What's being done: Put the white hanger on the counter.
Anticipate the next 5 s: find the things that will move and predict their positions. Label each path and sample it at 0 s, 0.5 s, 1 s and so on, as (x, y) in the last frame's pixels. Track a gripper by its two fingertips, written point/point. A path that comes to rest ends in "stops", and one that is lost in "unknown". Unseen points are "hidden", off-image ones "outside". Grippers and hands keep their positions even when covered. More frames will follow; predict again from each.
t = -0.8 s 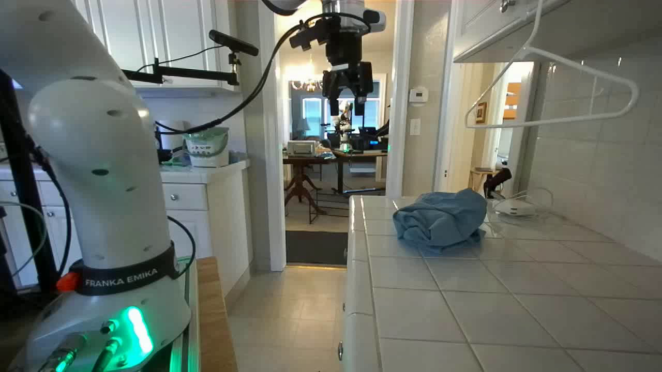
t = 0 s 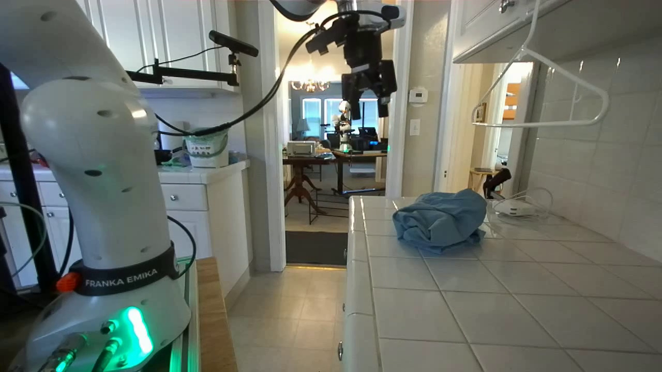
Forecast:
white plastic hanger: (536, 85) (534, 85) (533, 85) (532, 85) (532, 85) (532, 86) (534, 85) (533, 85) (539, 79) (545, 67) (548, 55)
gripper: (385, 116)/(360, 119) (455, 104)/(425, 116) (487, 75)/(461, 93) (519, 37)/(493, 61) (538, 20)/(510, 45) (541, 19)/(513, 43) (548, 6)/(519, 30) (552, 13)/(537, 25) (544, 19)/(541, 21) (547, 13)/(544, 15) outside

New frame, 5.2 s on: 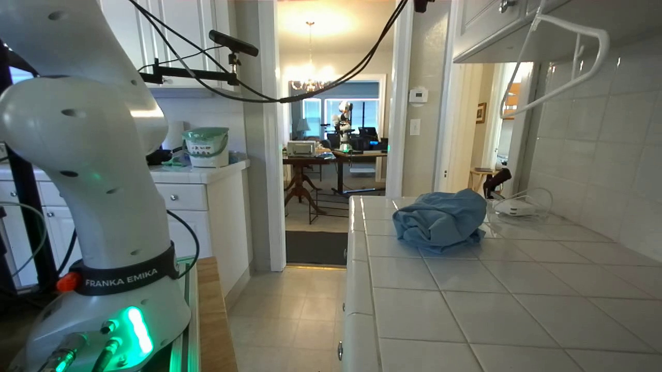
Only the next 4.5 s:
white plastic hanger: (549, 50) (520, 110) (491, 171) (463, 229) (463, 257) (463, 285) (464, 307) (467, 313) (469, 321) (469, 321)
gripper: outside (516, 38)/(514, 41) (512, 113)/(510, 114) (524, 188)/(522, 187) (542, 240)/(541, 238) (540, 277)/(539, 275) (545, 305)/(545, 302) (552, 304)/(551, 295) (579, 250)/(561, 238) (582, 152)/(553, 160)

